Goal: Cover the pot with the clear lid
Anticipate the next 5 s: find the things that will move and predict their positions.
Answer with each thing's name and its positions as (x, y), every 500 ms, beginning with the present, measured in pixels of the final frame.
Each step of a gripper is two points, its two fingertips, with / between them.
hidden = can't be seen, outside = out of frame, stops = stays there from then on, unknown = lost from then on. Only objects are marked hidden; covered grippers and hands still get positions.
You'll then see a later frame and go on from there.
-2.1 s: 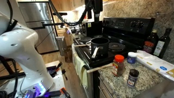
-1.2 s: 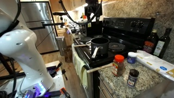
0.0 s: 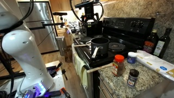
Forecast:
clear glass lid with metal rim: (92, 43) (92, 43) (92, 43) (92, 43) (92, 43) (92, 43) (92, 44) (92, 43) (92, 42) (91, 36) (92, 29)
gripper: (96, 27)/(87, 28) (96, 32)/(88, 32) (95, 38)/(88, 38) (95, 39)/(88, 38) (94, 43)/(88, 43) (95, 42)/(88, 42) (94, 42)/(89, 42) (92, 43)/(91, 43) (92, 41)/(91, 41) (92, 36)/(91, 36) (92, 27)/(91, 27)

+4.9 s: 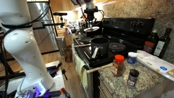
clear glass lid with metal rim: (91, 29) (95, 29) (96, 31) (98, 34) (99, 36) (99, 35) (97, 38) (98, 39) (99, 39) stops
gripper: (92, 28)/(90, 28) (96, 27)/(94, 27) (97, 30)/(95, 30) (98, 36)/(96, 36) (100, 35)/(98, 34) (101, 33)/(99, 33) (99, 36)/(97, 36) (99, 38)/(98, 38) (100, 38)/(99, 38) stops

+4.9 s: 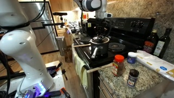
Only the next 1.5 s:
gripper: (101, 39)/(99, 38) (100, 39)/(98, 39) (102, 39)/(96, 37) (100, 29)/(92, 29)

